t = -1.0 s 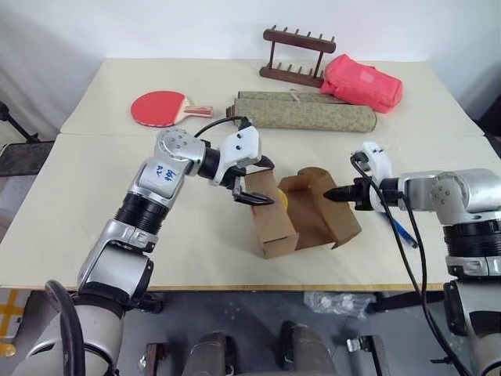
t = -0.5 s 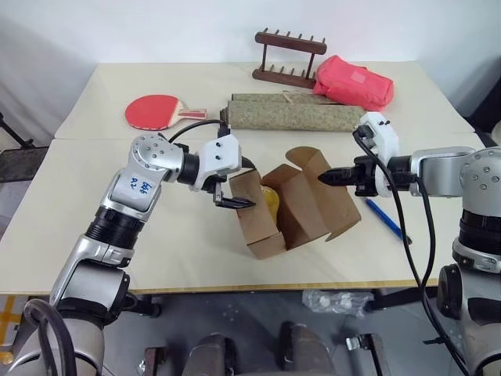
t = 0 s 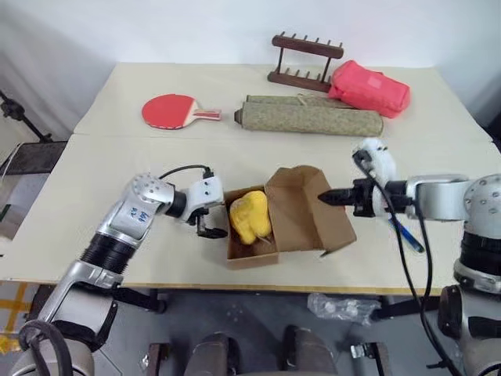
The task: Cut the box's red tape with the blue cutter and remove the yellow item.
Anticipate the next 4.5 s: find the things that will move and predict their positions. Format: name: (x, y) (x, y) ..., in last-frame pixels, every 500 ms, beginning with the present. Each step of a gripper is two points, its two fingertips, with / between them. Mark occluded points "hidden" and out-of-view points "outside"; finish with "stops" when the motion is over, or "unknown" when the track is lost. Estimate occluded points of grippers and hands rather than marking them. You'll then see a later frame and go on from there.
brown cardboard box: (288, 216) (287, 224) (291, 219) (293, 223) (292, 233) (290, 239) stops
yellow plush toy: (250, 217) (260, 218) (250, 222) (254, 218) (256, 218) (258, 212) (243, 181) (198, 164) (178, 177) (182, 182)
left gripper: (228, 233)/(228, 205) (236, 230)/(233, 201) (222, 214)/(215, 186) (248, 219)/(248, 186) (255, 225)/(259, 198) (255, 216)/(257, 202) (240, 184)/(240, 175) (196, 167)/(195, 159) (169, 179)/(158, 165) (168, 181)/(147, 161)
right gripper: (317, 197)/(319, 195) (314, 211)/(316, 208) (320, 192)/(333, 182) (331, 204)/(346, 178) (336, 219)/(351, 184) (336, 225)/(350, 185) (342, 213)/(356, 170) (356, 194)/(368, 150) (363, 184)/(373, 145) (366, 186)/(373, 150)

